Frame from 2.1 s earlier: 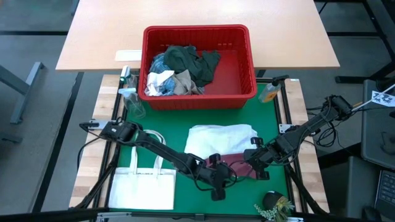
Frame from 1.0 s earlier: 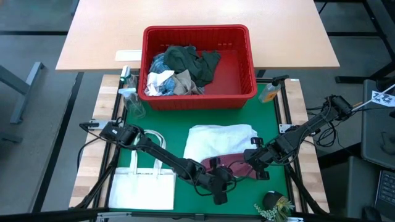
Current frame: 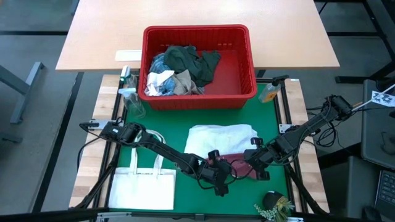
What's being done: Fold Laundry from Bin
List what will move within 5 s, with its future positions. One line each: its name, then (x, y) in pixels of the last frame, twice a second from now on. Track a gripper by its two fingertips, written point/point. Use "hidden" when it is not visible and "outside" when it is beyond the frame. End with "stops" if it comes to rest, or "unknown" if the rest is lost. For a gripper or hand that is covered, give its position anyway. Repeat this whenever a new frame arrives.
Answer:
robot's left gripper: (230, 171)/(230, 173) (231, 187)/(231, 187) (227, 182)/(227, 182) (224, 167)/(224, 167) (221, 160)/(222, 162) (223, 157)/(225, 161) (226, 166)/(227, 171) (218, 161)/(220, 166) (215, 155)/(216, 160) (212, 162)/(214, 166) (202, 166)/(203, 170)
robot's right gripper: (250, 163)/(250, 163) (252, 181)/(251, 180) (250, 174)/(250, 174) (248, 159)/(248, 159) (248, 158)/(248, 158) (249, 154)/(249, 148) (254, 176)/(252, 169) (256, 180)/(253, 173) (262, 174)/(259, 169) stops

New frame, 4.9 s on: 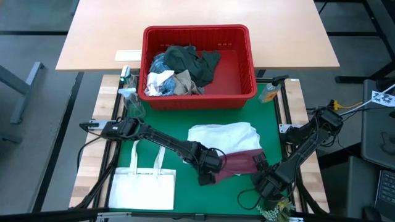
robot's left gripper: (203, 164)/(205, 169) (205, 175)/(206, 180) (221, 173)/(222, 178) (223, 169)/(224, 174) (223, 165)/(225, 170) (224, 160)/(226, 165) (225, 159)/(227, 164) (225, 159)/(227, 164) (229, 161)/(230, 166) stops
robot's right gripper: (262, 175)/(260, 169) (263, 175)/(260, 169) (266, 160)/(263, 154) (266, 148)/(266, 141) (268, 149)/(269, 143) (262, 150)/(263, 145) (261, 153)/(262, 147) (261, 157)/(261, 152) (261, 157)/(261, 156) (257, 160)/(257, 160) (250, 159)/(250, 159)

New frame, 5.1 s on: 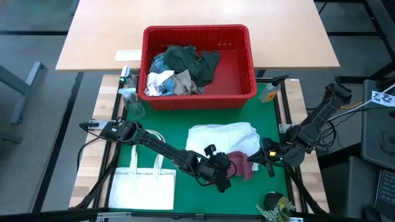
robot's left gripper: (228, 162)/(230, 167) (222, 167)/(224, 172) (216, 174)/(218, 179) (221, 176)/(222, 181) (227, 172)/(229, 177) (229, 165)/(231, 170) (227, 167)/(229, 172) (213, 178)/(215, 183) (204, 170)/(206, 174) (193, 161)/(194, 166) (195, 171)/(194, 175)
robot's right gripper: (248, 160)/(248, 160) (233, 161)/(233, 161) (228, 164)/(228, 164) (227, 162)/(227, 162) (226, 162)/(226, 161) (226, 163)/(227, 157) (238, 165)/(236, 159) (238, 157)/(238, 152) (239, 162)/(238, 156) stops

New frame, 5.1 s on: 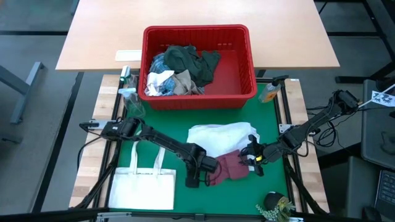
maroon cloth: (226, 167) (226, 167) (226, 167) (227, 167) (229, 167) (234, 167) (237, 167) stops
robot's left gripper: (195, 170)/(194, 175) (201, 160)/(201, 164) (203, 166)/(203, 170) (205, 167)/(205, 170) (211, 173)/(211, 173) (231, 174)/(231, 174) (241, 168)/(241, 168) (246, 162)/(246, 162) (248, 154)/(248, 154) stops
robot's right gripper: (239, 162)/(238, 156) (239, 162)/(238, 156) (239, 161)/(238, 156) (239, 161)/(238, 156) (240, 165)/(239, 160) (244, 166)/(243, 160) (246, 169)/(244, 163) (251, 165)/(249, 159) (251, 170)/(250, 164) (246, 170)/(245, 163) (247, 172)/(247, 165)

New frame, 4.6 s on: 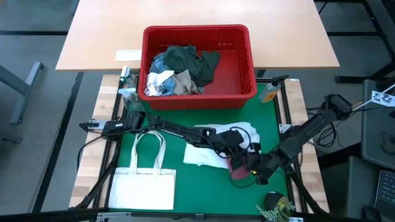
robot's left gripper: (247, 153)/(247, 154) (246, 153)/(247, 156) (243, 159)/(243, 163) (243, 162)/(244, 167) (243, 165)/(243, 170) (242, 167)/(242, 172) (238, 162)/(238, 167) stops
robot's right gripper: (247, 170)/(246, 164) (247, 172)/(247, 166) (250, 174)/(249, 167) (258, 166)/(258, 160) (258, 168)/(258, 160) (255, 164)/(257, 154) (251, 165)/(254, 156) (249, 164)/(253, 157) (243, 165)/(247, 159) (239, 169)/(242, 163) (239, 168)/(239, 167)

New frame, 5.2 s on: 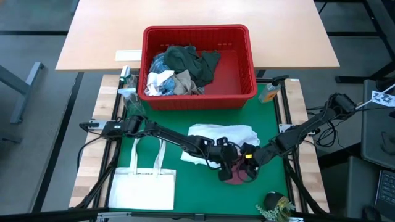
maroon cloth: (235, 168) (235, 159) (236, 151) (236, 145) stops
robot's left gripper: (235, 160)/(236, 165) (234, 151)/(234, 157) (231, 141)/(232, 147) (230, 138)/(231, 144) (230, 140)/(231, 145) (230, 140)/(231, 145) (230, 146)/(231, 151) (228, 150)/(228, 155) (227, 150)/(228, 155) (234, 146)/(235, 151) (232, 136)/(233, 141)
robot's right gripper: (237, 168)/(237, 168) (234, 161)/(234, 160) (236, 147)/(236, 147) (236, 145)/(237, 144) (239, 146)/(241, 142) (245, 143)/(248, 139) (245, 135)/(246, 131) (241, 141)/(244, 136) (240, 142)/(242, 137) (236, 144)/(238, 139) (237, 154)/(239, 148)

